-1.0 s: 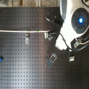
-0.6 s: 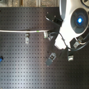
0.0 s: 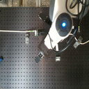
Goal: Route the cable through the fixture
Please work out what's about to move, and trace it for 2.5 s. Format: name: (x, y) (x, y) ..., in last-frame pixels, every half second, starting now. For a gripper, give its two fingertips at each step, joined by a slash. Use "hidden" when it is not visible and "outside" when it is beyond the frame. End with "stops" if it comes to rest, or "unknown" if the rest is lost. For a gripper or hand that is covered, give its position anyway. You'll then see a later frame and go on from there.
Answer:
white cable: (48, 33) (48, 32) (48, 31) (47, 30) stops
robot's right gripper: (55, 34)/(55, 33) (53, 32)/(53, 31) (51, 31)/(51, 30) (49, 31)/(49, 30) stops

